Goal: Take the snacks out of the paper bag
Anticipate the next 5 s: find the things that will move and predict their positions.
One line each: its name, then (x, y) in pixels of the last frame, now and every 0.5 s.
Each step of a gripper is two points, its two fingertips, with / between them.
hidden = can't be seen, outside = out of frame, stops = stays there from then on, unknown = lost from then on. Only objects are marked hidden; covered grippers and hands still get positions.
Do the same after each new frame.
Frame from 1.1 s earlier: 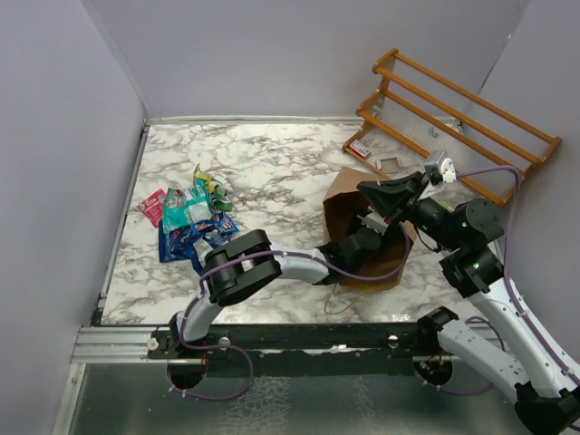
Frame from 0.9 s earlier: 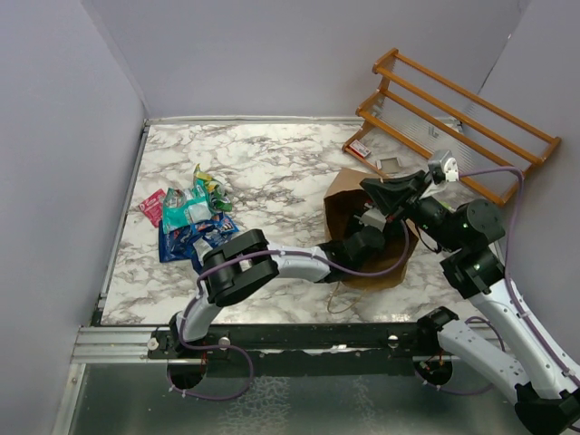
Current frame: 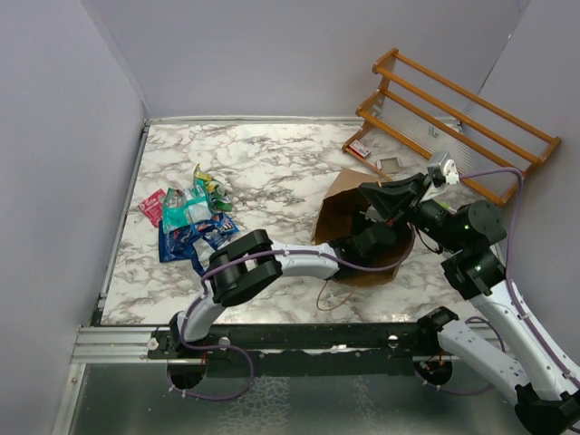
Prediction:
brown paper bag: (362, 228) (365, 231) (364, 230) (367, 230) (377, 229) (378, 229) (376, 235) (374, 241) (378, 241) (384, 236) (400, 221)
teal snack pouch: hidden hidden hidden hidden (378, 235) (322, 204) (238, 173) (180, 178) (178, 199) (179, 211) (179, 213)
blue and white snack bag: (211, 255) (211, 257) (211, 257) (212, 255) (215, 255) (213, 255) (213, 257) (213, 258) (213, 258) (217, 265) (217, 265)
robot's left gripper: (367, 216)/(391, 224) (366, 217)/(394, 227) (377, 216)/(384, 220) (375, 226)/(380, 230) (362, 245)/(366, 250) (313, 224)/(317, 231) (231, 176)/(238, 177) (183, 196)/(189, 195) (186, 213)/(191, 211) (177, 209)/(205, 202) (174, 164)/(210, 158)
robot's right gripper: (359, 186)/(360, 185) (360, 187)/(361, 186) (361, 188)/(362, 187) (367, 179)/(368, 179) (380, 163)/(381, 163) (381, 162)/(382, 161) (385, 159)/(386, 158) (398, 165)/(399, 165) (414, 164)/(415, 164) (401, 163)/(431, 162) (421, 157)/(463, 151)

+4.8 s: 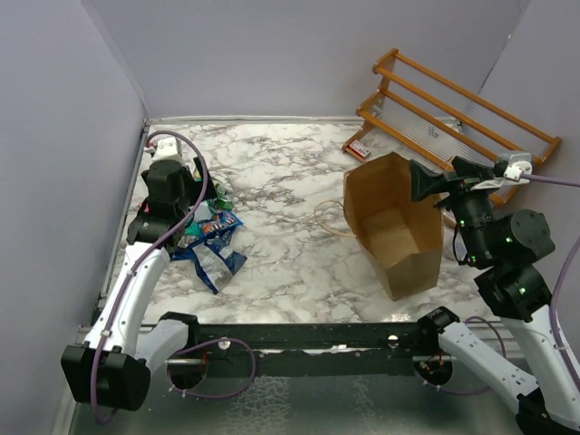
brown paper bag: (395, 226) (406, 215) (380, 222) (373, 224) (373, 224) (373, 224) (363, 221) (350, 215) (337, 207) (336, 207) (344, 199)
robot's left gripper: (176, 187)/(209, 179) (181, 153)/(217, 151) (195, 165)/(228, 163) (266, 203)/(280, 199) (292, 205)/(304, 205) (300, 203)/(306, 203) (306, 180)/(306, 180) (333, 153)/(334, 153) (343, 140)/(343, 140) (358, 140)/(358, 140) (346, 144)/(363, 154)
robot's right gripper: (411, 159)/(450, 155) (412, 158)/(448, 154) (391, 148)/(418, 140) (384, 160)/(414, 152) (390, 166)/(421, 155) (388, 169)/(420, 158) (388, 170)/(420, 159) (389, 172)/(421, 161) (393, 171)/(425, 161) (396, 170)/(430, 160) (399, 171)/(435, 160)

